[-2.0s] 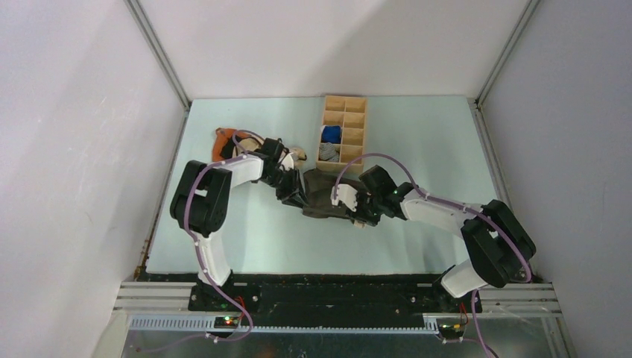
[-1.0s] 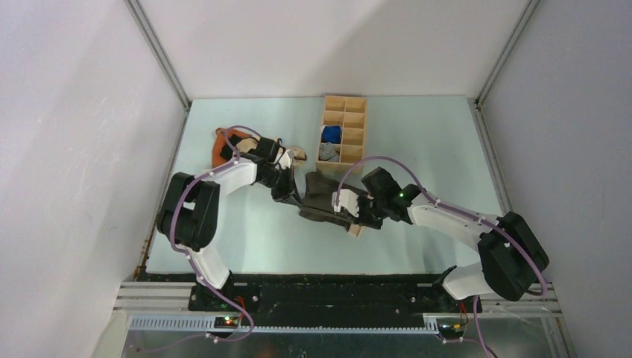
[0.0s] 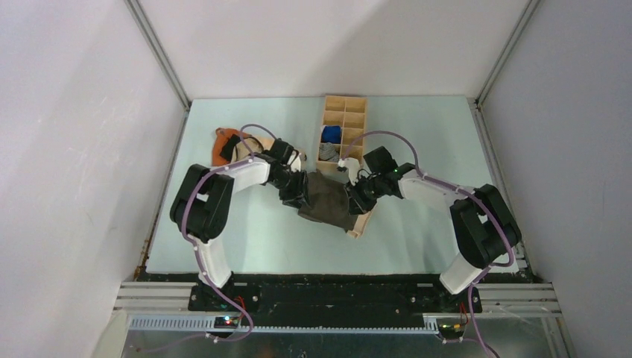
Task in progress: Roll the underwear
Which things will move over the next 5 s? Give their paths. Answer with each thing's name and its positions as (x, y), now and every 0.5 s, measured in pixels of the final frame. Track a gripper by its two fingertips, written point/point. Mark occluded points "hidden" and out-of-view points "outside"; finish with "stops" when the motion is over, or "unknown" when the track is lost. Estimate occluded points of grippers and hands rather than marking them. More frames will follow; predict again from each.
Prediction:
dark olive underwear with beige waistband: (333, 203) (332, 210) (332, 219) (332, 221) (324, 215) stops
robot's left gripper: (304, 208)/(311, 207) (302, 232)/(319, 238) (282, 196)/(298, 193) (295, 204)/(300, 203) (293, 193)/(293, 193) (272, 181)/(287, 184) (300, 211)/(300, 228) (304, 228)/(299, 240) (302, 230)/(297, 241) (300, 237)/(295, 246) (299, 238)/(299, 238)
robot's right gripper: (348, 213)/(349, 212) (351, 212)/(352, 211) (356, 224)/(357, 223) (354, 225)/(355, 225) (350, 229)/(350, 229) (345, 226)/(346, 225) (363, 240)/(361, 222) (360, 239)/(358, 224) stops

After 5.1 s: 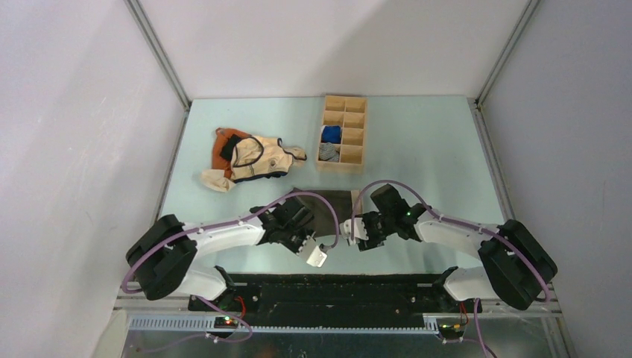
robot's left gripper: (300, 237)/(300, 237) (301, 236)/(301, 236) (298, 234)/(298, 234) (298, 238)/(298, 238) (305, 214)/(305, 214) (304, 200)/(304, 200) (299, 233)/(299, 233) (303, 209)/(303, 209) (302, 201)/(302, 201) (301, 197)/(301, 197) (300, 183)/(302, 192)
robot's right gripper: (360, 243)/(355, 229) (354, 234)/(353, 228) (358, 236)/(358, 236) (361, 242)/(361, 242) (364, 224)/(364, 224) (363, 208)/(363, 208) (362, 241)/(362, 241) (364, 224)/(364, 224) (361, 204)/(361, 204) (357, 196)/(357, 196) (354, 190)/(358, 189)

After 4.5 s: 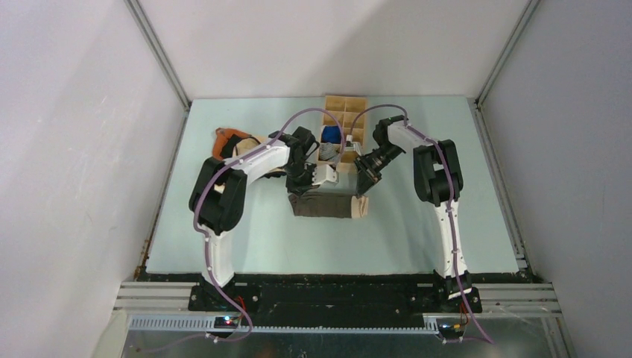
robot's left gripper: (301, 196)/(301, 196) (300, 181)/(303, 191) (277, 149)/(299, 154) (283, 201)/(300, 197) (293, 205)/(303, 203) (303, 182)/(317, 185) (286, 172)/(311, 175) (307, 214)/(321, 211) (327, 223)/(337, 221) (328, 217)/(334, 237) (331, 234)/(323, 249)
robot's right gripper: (357, 196)/(357, 196) (355, 188)/(358, 186) (359, 172)/(368, 164) (357, 193)/(362, 186) (356, 195)/(358, 193) (356, 227)/(356, 227) (354, 205)/(368, 204) (338, 216)/(354, 221) (346, 231)/(348, 232) stops

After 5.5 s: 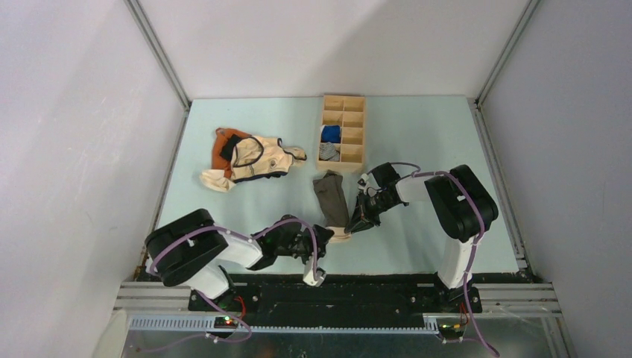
robot's left gripper: (334, 233)/(330, 239) (334, 233)/(334, 233) (338, 227)/(338, 227) (340, 223)/(340, 223) (339, 224)/(339, 224) (340, 220)/(340, 220) (337, 219)/(337, 219) (335, 220)/(335, 220) (331, 230)/(331, 230) (319, 224)/(319, 224) (317, 221)/(318, 221)
robot's right gripper: (346, 232)/(346, 232) (347, 226)/(351, 227) (353, 240)/(356, 218) (346, 238)/(347, 219) (347, 232)/(349, 214) (345, 231)/(346, 216) (344, 220)/(345, 217) (344, 220)/(344, 219) (342, 234)/(342, 233) (332, 228)/(331, 227) (332, 227)/(332, 226)

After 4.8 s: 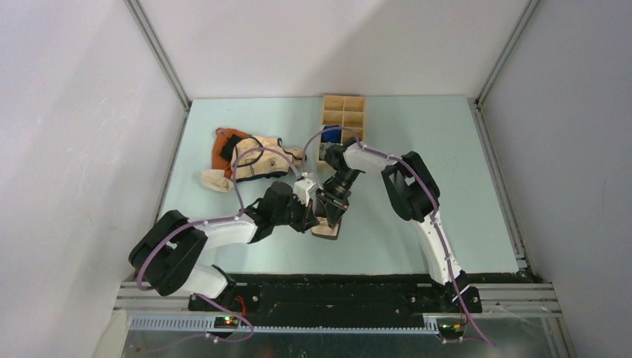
dark olive underwear with beige waistband: (329, 217) (335, 213) (338, 212) (338, 212) (341, 207) (348, 207) (348, 219) (345, 222) (343, 222) (340, 222) (342, 213)
robot's left gripper: (317, 222)/(317, 222) (311, 213)/(317, 220) (320, 222)/(318, 236) (327, 217)/(325, 225) (330, 217)/(330, 218) (335, 229)/(334, 230) (341, 238)/(341, 239) (344, 238)/(344, 238) (342, 237)/(342, 237) (339, 236)/(338, 236) (325, 191)/(330, 196)
robot's right gripper: (331, 226)/(331, 226) (337, 226)/(337, 226) (337, 219)/(337, 219) (336, 221)/(337, 221) (334, 218)/(339, 220) (374, 179)/(390, 167) (380, 245)/(384, 222) (356, 252)/(354, 230) (346, 247)/(347, 230) (345, 241)/(346, 235) (344, 223)/(344, 222)

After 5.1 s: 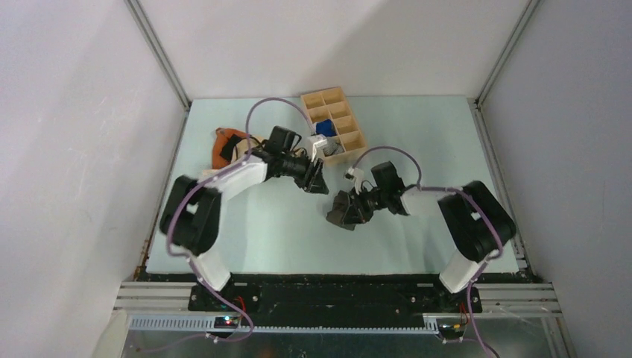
dark olive underwear with beige waistband: (343, 212) (348, 209) (350, 207) (353, 205) (354, 208) (354, 214) (354, 220) (351, 220) (348, 216) (339, 216) (340, 217)
robot's left gripper: (324, 187)/(329, 193) (331, 219)/(330, 234) (343, 219)/(337, 231) (347, 214)/(345, 217) (347, 210)/(347, 210) (347, 226)/(347, 226) (350, 231)/(350, 231) (353, 231)/(353, 231) (351, 229)/(351, 229) (336, 220)/(337, 221) (309, 185)/(315, 189)
robot's right gripper: (343, 222)/(343, 221) (349, 219)/(349, 219) (349, 219)/(349, 219) (350, 218)/(350, 218) (352, 204)/(362, 212) (404, 174)/(428, 161) (385, 253)/(386, 231) (359, 247)/(359, 224) (353, 234)/(353, 223) (340, 223)/(340, 221) (341, 221)/(342, 219)

